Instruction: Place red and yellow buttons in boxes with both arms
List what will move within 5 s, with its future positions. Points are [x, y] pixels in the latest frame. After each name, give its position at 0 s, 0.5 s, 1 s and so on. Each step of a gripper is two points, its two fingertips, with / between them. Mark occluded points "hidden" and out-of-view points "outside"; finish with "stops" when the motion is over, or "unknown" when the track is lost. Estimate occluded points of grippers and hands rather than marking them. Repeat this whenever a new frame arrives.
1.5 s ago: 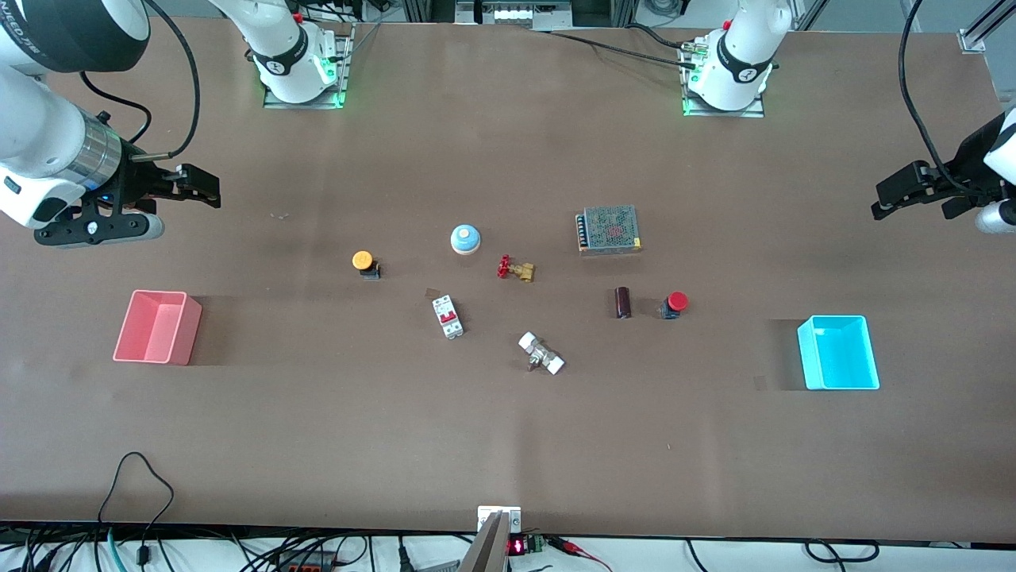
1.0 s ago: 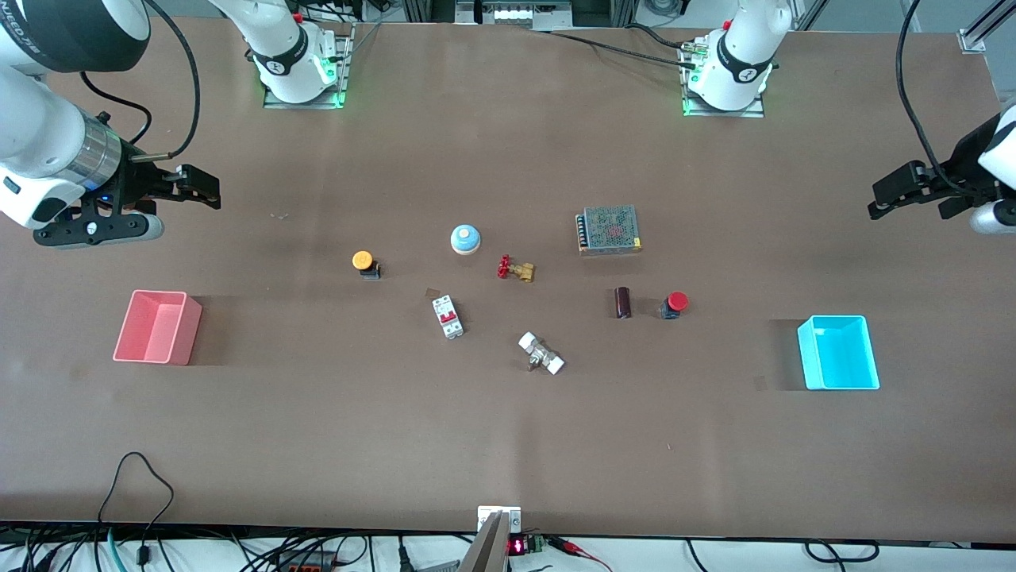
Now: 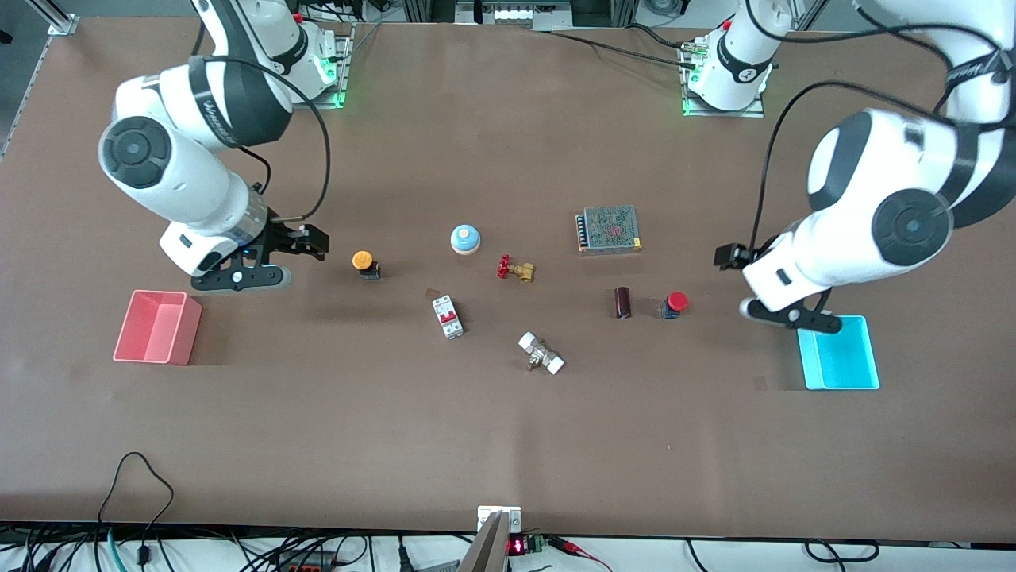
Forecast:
yellow push button: [367, 264] [367, 264] [367, 264] [367, 264] [367, 264] [367, 264] [367, 264] [367, 264] [346, 269] [283, 285] [194, 313]
red push button: [673, 305] [673, 305] [673, 305] [673, 305] [673, 305] [673, 305] [672, 300] [703, 306] [777, 307] [824, 306] [836, 326]
robot's left gripper: [723, 266]/[775, 276] [688, 300]/[735, 305] [653, 307]/[697, 310] [652, 311]/[694, 313] [652, 305]/[694, 306] [651, 302]/[683, 303] [662, 295]/[677, 295] [678, 300]/[694, 300] [759, 297]/[775, 296] [814, 295]/[831, 295] [826, 318]/[842, 318]
robot's right gripper: [270, 260]/[320, 257] [289, 262]/[337, 259] [303, 264]/[349, 263] [322, 259]/[366, 257] [337, 263]/[379, 262] [339, 264]/[380, 263] [347, 269]/[378, 267] [356, 271]/[371, 270] [344, 279]/[360, 278] [265, 296]/[284, 294] [166, 324]/[186, 321]

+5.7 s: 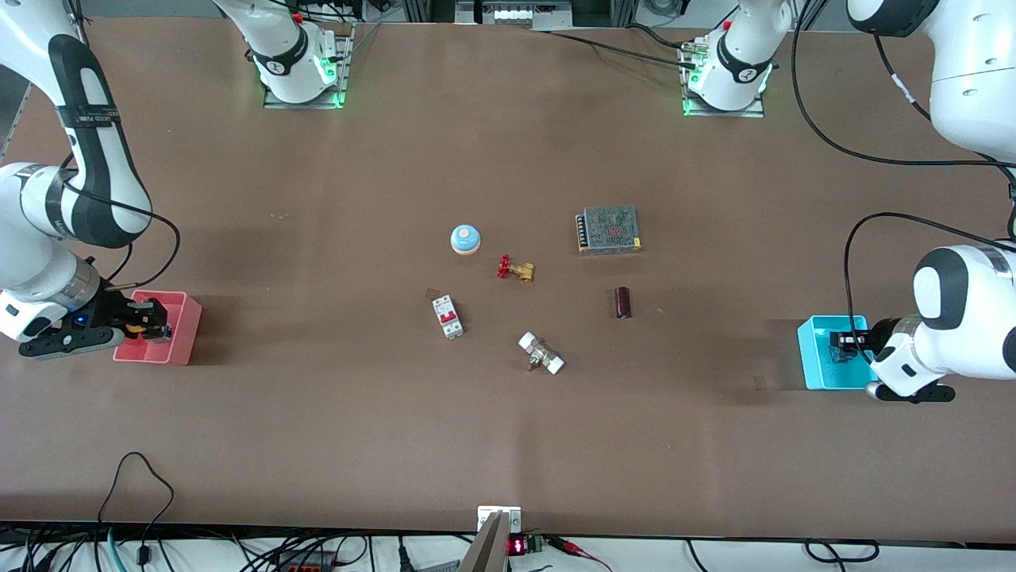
robot's left gripper: [834, 339]/[851, 339] [825, 337]/[841, 337] [823, 348]/[855, 347] [839, 353]/[885, 353] [867, 341]/[921, 343] [844, 323]/[903, 326] [856, 280]/[922, 277] [876, 238]/[941, 232] [877, 229]/[942, 222] [883, 223]/[950, 221] [881, 219]/[948, 217]
robot's right gripper: [137, 336]/[156, 332] [135, 333]/[153, 330] [146, 332]/[163, 330] [148, 334]/[165, 333] [141, 336]/[174, 332] [125, 338]/[171, 331] [93, 342]/[144, 333] [119, 322]/[172, 311] [151, 267]/[209, 259] [144, 242]/[203, 236] [116, 222]/[178, 217]

